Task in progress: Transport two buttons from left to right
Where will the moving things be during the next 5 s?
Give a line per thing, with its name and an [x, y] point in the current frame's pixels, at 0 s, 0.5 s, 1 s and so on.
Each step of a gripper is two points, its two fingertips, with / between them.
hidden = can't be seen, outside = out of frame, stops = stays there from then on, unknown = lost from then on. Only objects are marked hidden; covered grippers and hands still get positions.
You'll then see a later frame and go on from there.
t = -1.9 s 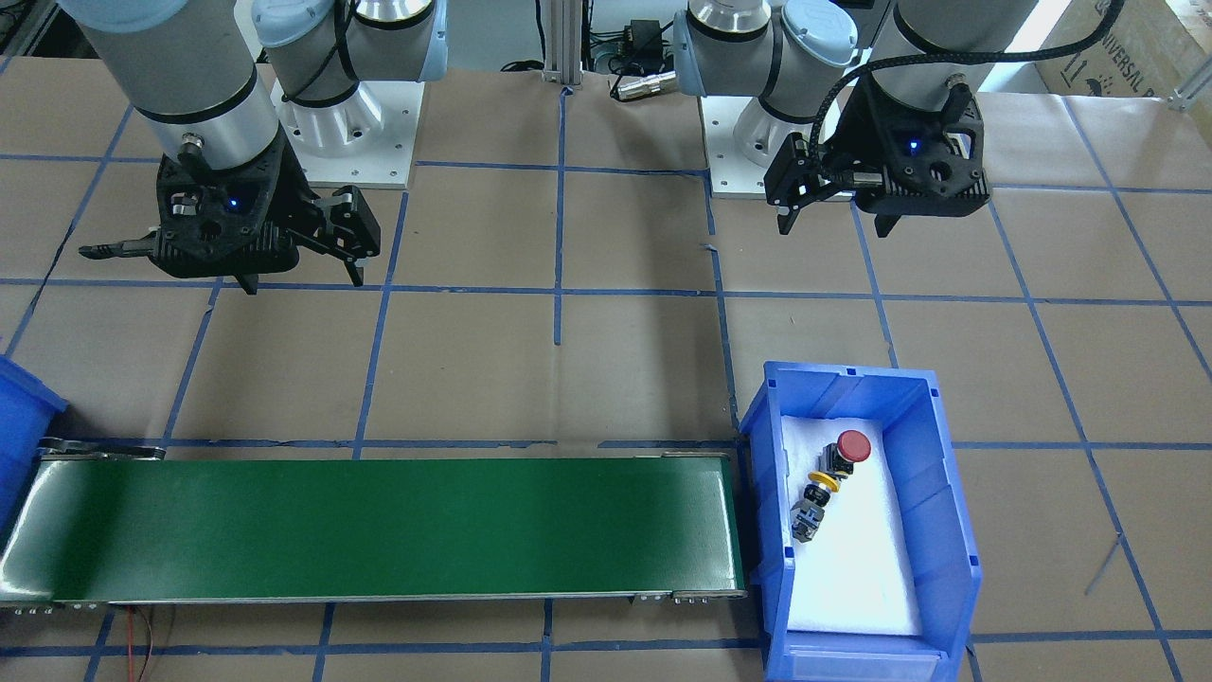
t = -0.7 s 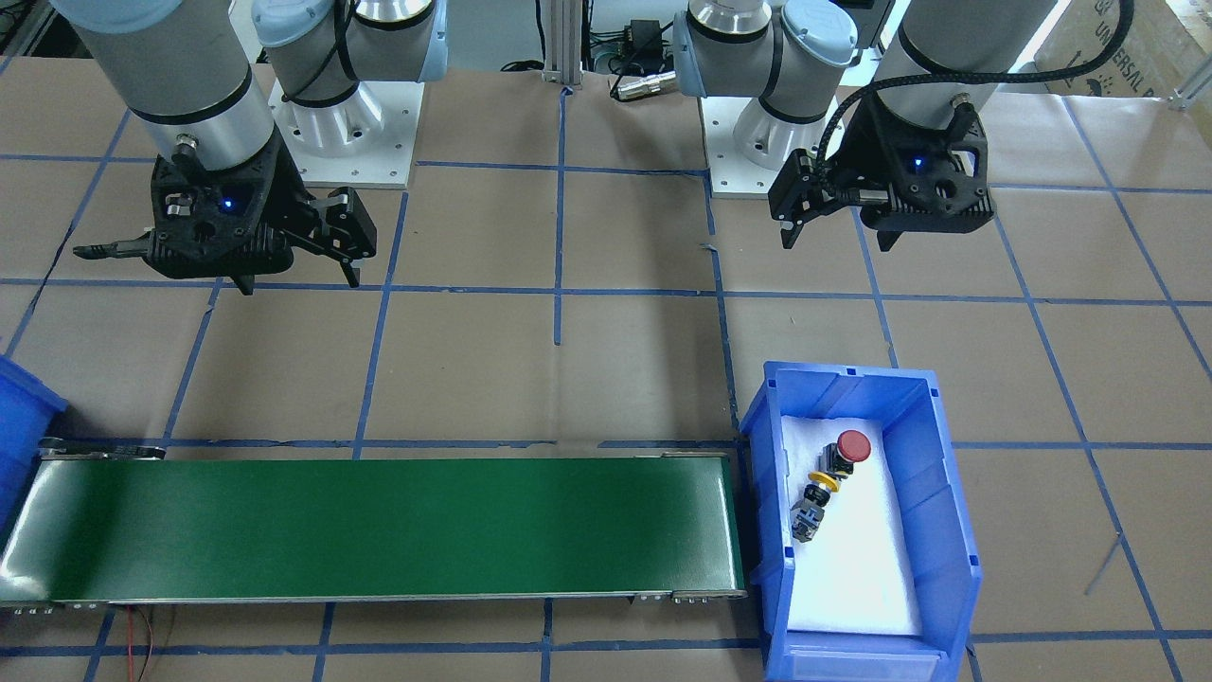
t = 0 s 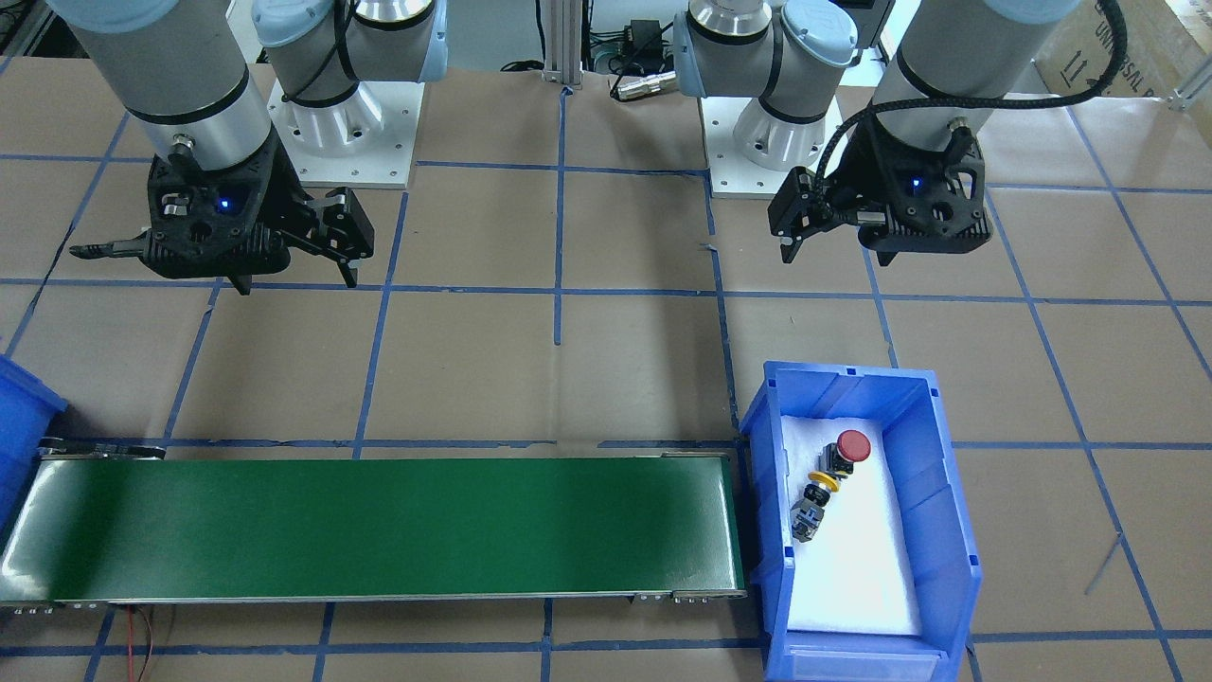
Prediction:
red push button: [845, 455] [845, 455] [845, 455] [844, 455] [842, 456] [841, 456] [845, 442] [851, 423] [814, 402] [734, 383] [703, 446]
robot's left gripper: [876, 259]/[789, 257] [882, 344]/[796, 340] [915, 395]/[836, 391] [904, 415]/[831, 414] [881, 442]/[813, 440] [876, 448]/[817, 448] [858, 438]/[828, 438] [873, 418]/[841, 417] [837, 382]/[802, 380] [749, 366]/[715, 367] [689, 437]/[657, 440]

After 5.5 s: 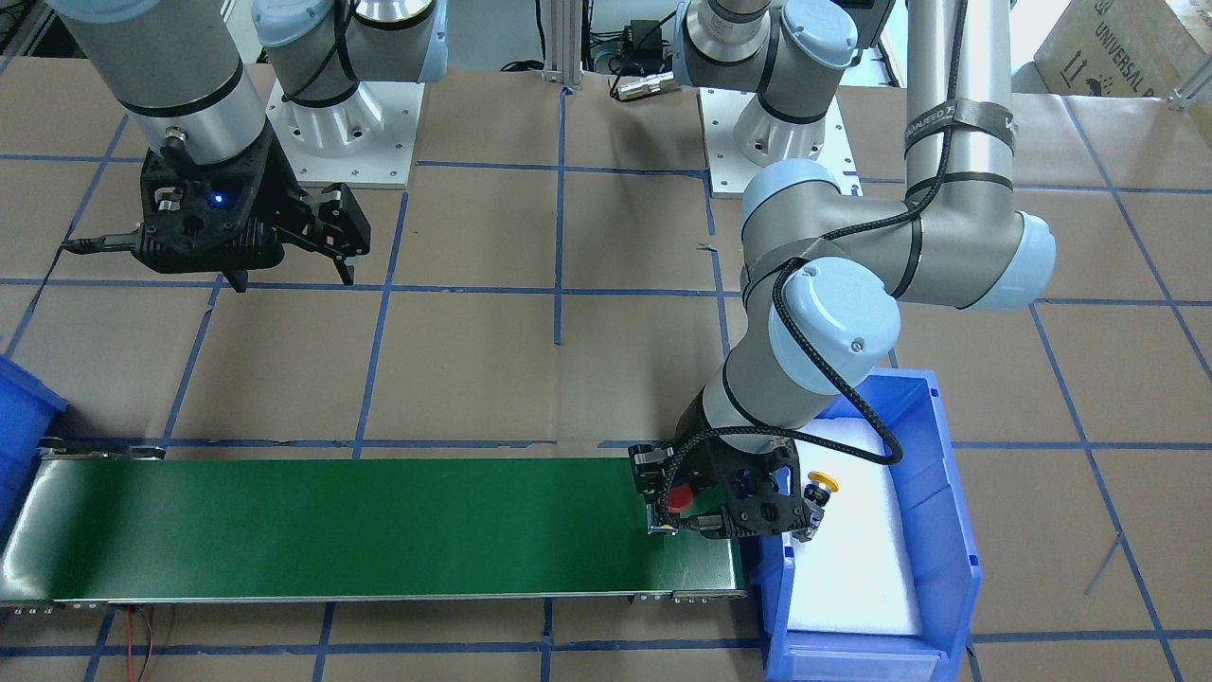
red push button: [672, 508] [669, 509] [663, 509] [649, 508] [637, 508] [625, 508] [611, 508] [599, 508] [588, 508] [577, 508] [566, 508]
robot's left gripper: [684, 490]/[650, 494] [683, 492]/[650, 496] [697, 485]/[641, 493] [713, 472]/[638, 481] [763, 411]/[681, 420] [838, 328]/[753, 335] [879, 303]/[796, 304] [908, 359]/[821, 346] [893, 424]/[813, 395] [902, 464]/[827, 427] [901, 495]/[832, 451]

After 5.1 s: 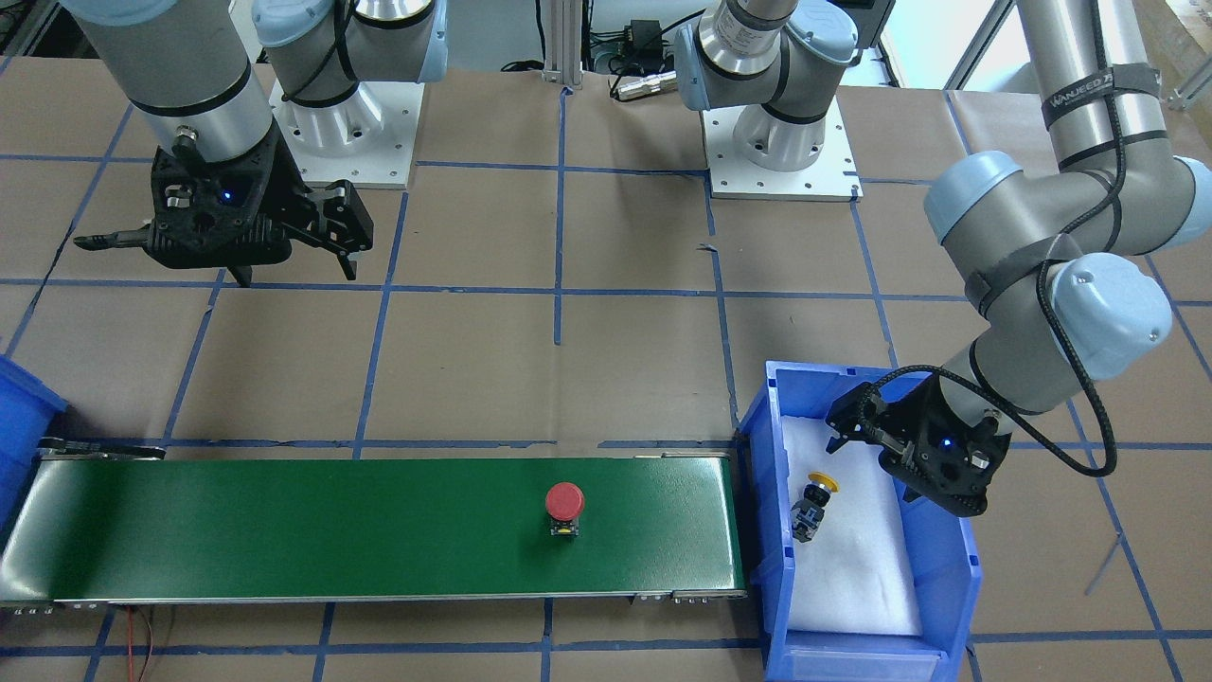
red push button: [564, 508] [550, 509] [536, 510] [522, 510] [508, 510] [497, 510] [485, 510] [474, 510] [462, 511] [450, 511] [438, 511]
yellow push button: [812, 506] [812, 506] [813, 506] [817, 509] [820, 511] [828, 508] [836, 503] [833, 477] [824, 439] [815, 400] [778, 418]
robot's left gripper: [899, 498]/[831, 453] [878, 508]/[815, 464] [862, 501]/[801, 462] [857, 509]/[802, 477] [845, 511]/[807, 490] [835, 508]/[811, 495] [843, 505]/[818, 492] [876, 479]/[849, 469] [889, 414]/[861, 408] [841, 374]/[810, 372] [764, 392]/[734, 390]
robot's right gripper: [353, 276]/[258, 282] [354, 275]/[259, 281] [353, 275]/[258, 281] [352, 275]/[256, 281] [353, 275]/[258, 282] [352, 275]/[257, 281] [358, 276]/[263, 283] [358, 275]/[263, 284] [347, 283]/[250, 293] [388, 363]/[291, 378] [443, 428]/[356, 446]

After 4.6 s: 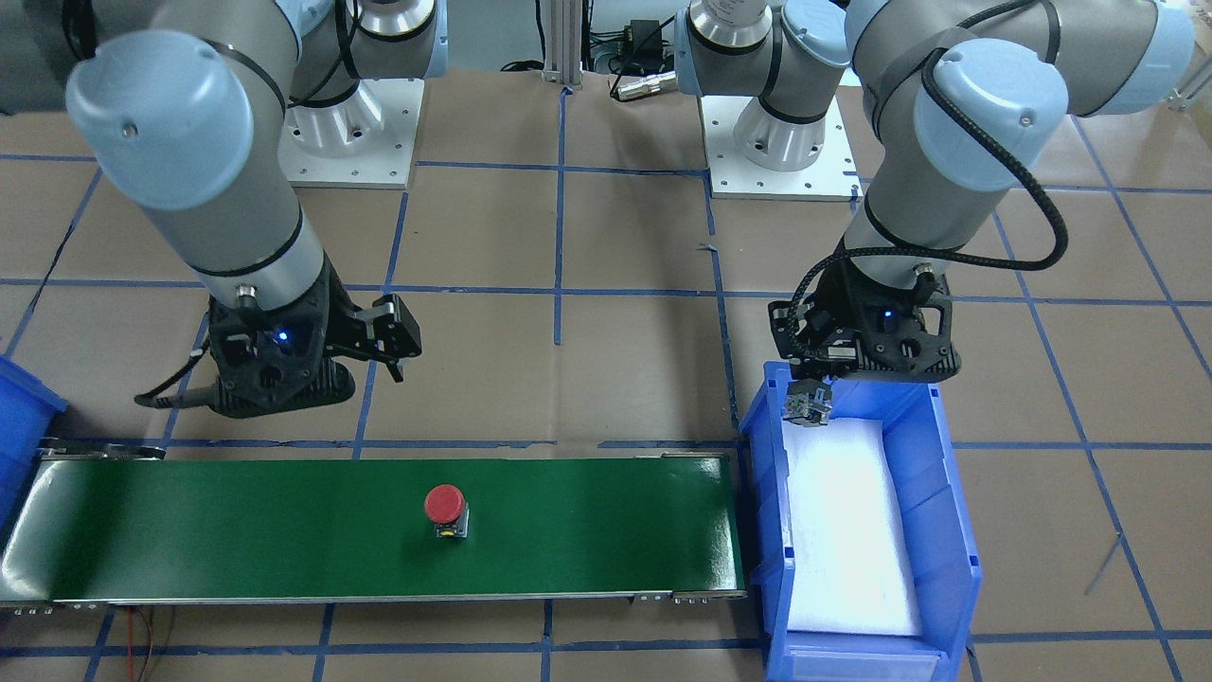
red push button: [447, 511] [435, 511] [422, 510] [388, 510] [320, 512] [253, 513] hidden hidden hidden hidden hidden
yellow push button: [812, 390] [767, 427] [721, 465] [692, 493] [690, 507] [688, 522] [686, 521] [680, 519] [669, 519] [654, 519] [640, 519]
robot's left gripper: [820, 374]/[790, 373] [746, 400]/[716, 399] [712, 434]/[683, 432] [710, 480]/[682, 482] [708, 505]/[680, 509] [707, 502]/[674, 506] [729, 477]/[654, 490] [758, 394]/[678, 405] [858, 287]/[771, 291] [877, 259]/[787, 256] [876, 270]/[786, 265]
robot's right gripper: [404, 384]/[310, 400] [447, 438]/[361, 456] [451, 466]/[370, 483] [445, 486]/[367, 501] [400, 510]/[361, 516] [254, 500]/[210, 504] outside outside outside outside outside

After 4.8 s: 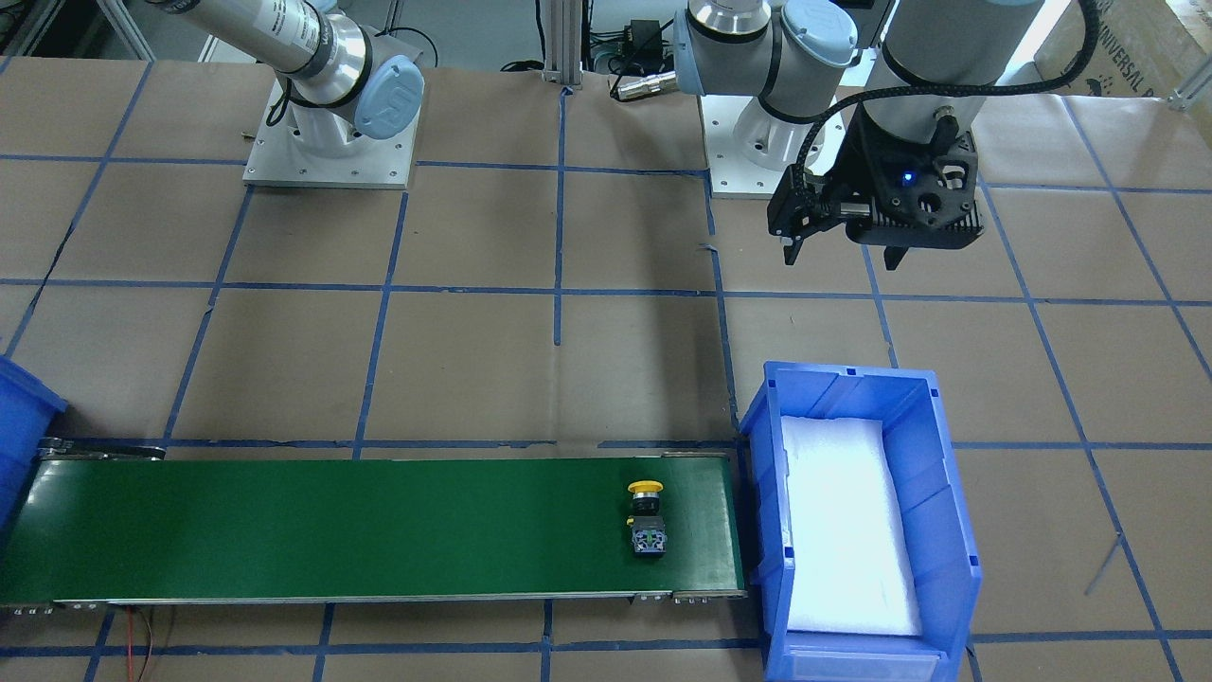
yellow push button: [646, 519] [634, 519] [621, 519] [608, 519] [595, 519] [582, 519] [569, 519] [556, 519] [543, 519] [530, 519] [518, 521]
robot's left gripper: [882, 265]/[791, 260] [874, 274]/[786, 268] [873, 271]/[785, 264] [890, 249]/[797, 247] [861, 215]/[770, 209] [893, 218]/[802, 214] [888, 220]/[798, 214] [888, 232]/[798, 225] [887, 239]/[797, 230] stops
robot's right gripper: outside outside outside outside [129, 390]/[26, 403] [231, 352]/[141, 367] [244, 342]/[154, 357] [247, 345]/[155, 361] [250, 343]/[159, 359] [270, 342]/[179, 357] [356, 347]/[265, 359]

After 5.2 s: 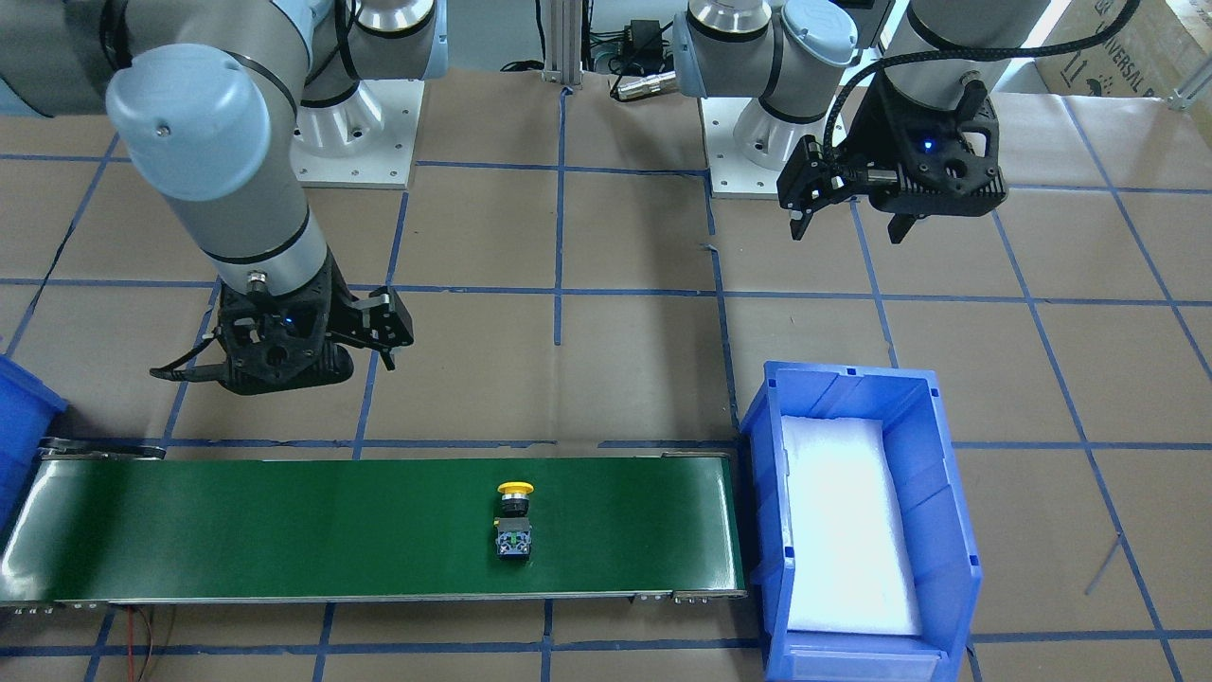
yellow push button: [513, 521] [502, 521] [491, 521] [478, 523] hidden hidden hidden [280, 474] hidden hidden hidden
robot's right gripper: [387, 364]/[296, 376] [463, 434]/[371, 448] [491, 483]/[405, 495] [497, 504]/[413, 515] [499, 519]/[418, 528] [491, 524]/[427, 529] [440, 522]/[404, 524] [181, 437]/[136, 439] outside outside outside

